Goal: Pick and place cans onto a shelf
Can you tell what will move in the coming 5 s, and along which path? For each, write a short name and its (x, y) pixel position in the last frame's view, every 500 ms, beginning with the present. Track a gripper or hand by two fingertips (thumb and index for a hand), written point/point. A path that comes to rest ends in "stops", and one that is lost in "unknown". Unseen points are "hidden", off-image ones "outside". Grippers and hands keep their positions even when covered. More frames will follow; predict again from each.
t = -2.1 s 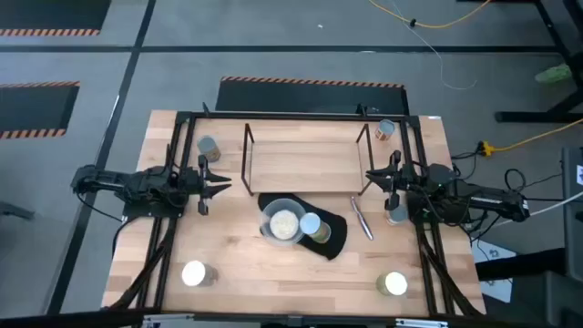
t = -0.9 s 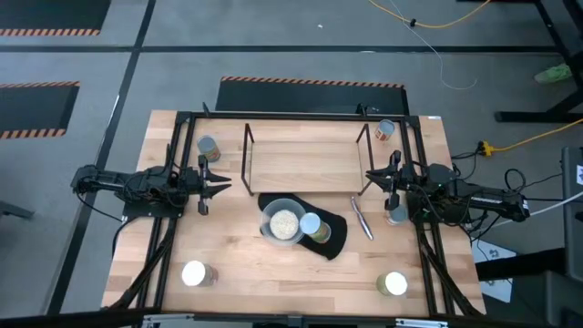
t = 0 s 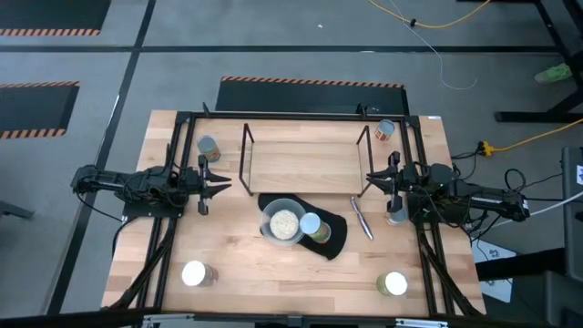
robot's right gripper: (367, 179)/(367, 175) (376, 177)/(375, 165) (390, 153)/(394, 139) (396, 133)/(408, 122) (394, 125)/(407, 114) (387, 130)/(396, 120) (382, 132)/(389, 125) (380, 137)/(387, 129) (380, 137)/(385, 130) (382, 133)/(382, 133) (386, 129)/(387, 129)

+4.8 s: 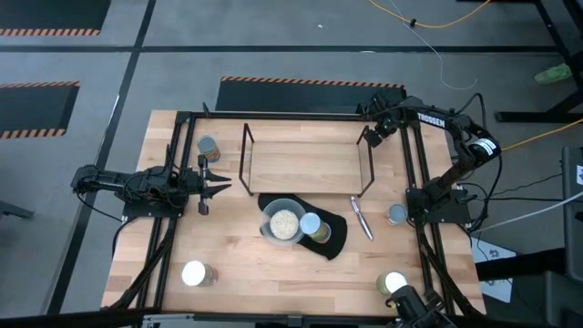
red-labelled can: hidden (395, 108) hidden hidden hidden hidden hidden hidden hidden hidden (331, 169)
robot's right gripper: (382, 134)/(383, 133) (390, 118)/(391, 118) (383, 101)/(384, 100) (346, 128)/(347, 127) (325, 170)/(326, 169) (330, 167)/(331, 165) (327, 177)/(327, 176) (325, 173)/(326, 172) (325, 175)/(327, 171) (328, 171)/(330, 168) (346, 178)/(347, 174)

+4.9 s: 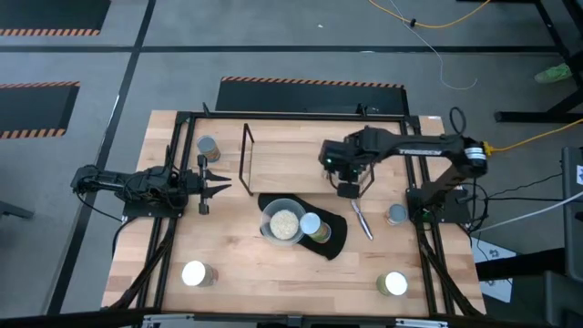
red-labelled can: (331, 169) (331, 169) (331, 169) (331, 169) (331, 169) (331, 169) hidden hidden hidden (343, 175) (343, 175)
robot's left gripper: (232, 180)/(232, 185) (232, 180)/(232, 185) (232, 180)/(232, 185) (232, 180)/(232, 185) (232, 180)/(232, 185) (232, 180)/(232, 185) (232, 180)/(232, 185) (232, 180)/(232, 185) (232, 180)/(232, 185) (232, 180)/(232, 185) (224, 170)/(224, 174)
robot's right gripper: (344, 176)/(345, 172) (350, 178)/(350, 173) (344, 174)/(344, 169) (342, 174)/(341, 170) (340, 174)/(339, 169) (338, 173)/(337, 169) (342, 178)/(342, 177) (340, 183)/(341, 183) (339, 182)/(341, 177) (339, 182)/(343, 174) (350, 168)/(354, 158)

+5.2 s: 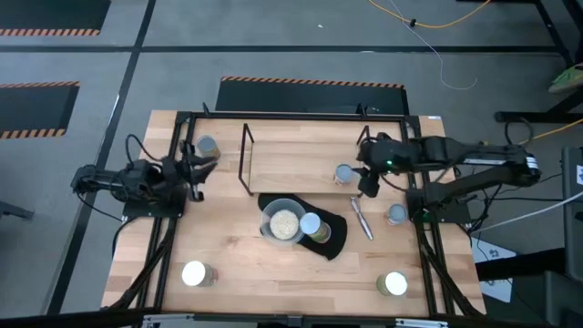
teal-labelled can: (209, 149) (209, 149) (209, 149) (209, 149) (209, 149) (209, 149) (209, 149) (209, 149) (209, 149) (215, 141) (231, 123)
robot's left gripper: (215, 157)/(216, 161) (204, 126)/(208, 132) (202, 119)/(208, 124) (208, 133)/(214, 137) (202, 138)/(208, 143) (205, 143)/(210, 148) (211, 147)/(216, 151) (212, 147)/(215, 151) (212, 147)/(212, 147) (210, 142)/(210, 142) (211, 118)/(211, 118)

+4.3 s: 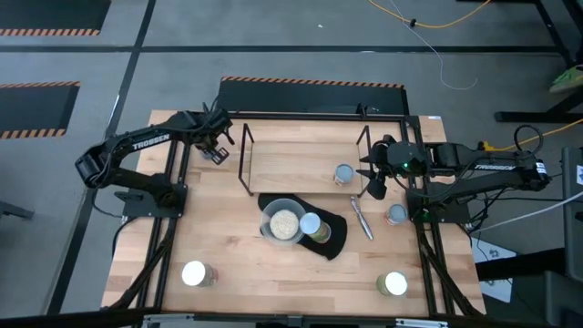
teal-labelled can: (209, 149) (224, 131) (240, 113) (256, 95) hidden hidden hidden hidden (294, 159) stops
robot's left gripper: (210, 145)/(210, 145) (208, 134)/(208, 134) (217, 97)/(217, 97) (251, 100)/(251, 100) (298, 132)/(298, 132) (301, 155)/(301, 155) (297, 163)/(297, 163) (298, 161)/(298, 164) (293, 159)/(292, 161) (263, 148)/(263, 151) (248, 164)/(248, 167)
robot's right gripper: (357, 171)/(360, 161) (357, 171)/(360, 161) (357, 171)/(360, 161) (357, 171)/(360, 161) (357, 171)/(360, 161) (357, 171)/(360, 161) (357, 171)/(360, 161) (357, 171)/(360, 161) (346, 164)/(349, 154) (315, 163)/(317, 152) (283, 160)/(286, 150)

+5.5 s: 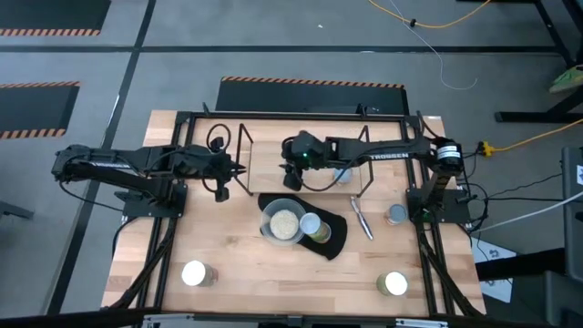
teal-labelled can: hidden hidden (295, 160) (308, 156) (334, 147) (340, 144) (343, 147) stops
human hand: outside outside outside outside outside outside outside (515, 89)/(516, 98) (415, 54)/(420, 62) outside outside
robot's right gripper: (280, 165)/(284, 155) (283, 166)/(286, 157) (287, 162)/(287, 162) (302, 160)/(302, 160) (329, 148)/(329, 148) (339, 146)/(339, 145) stops

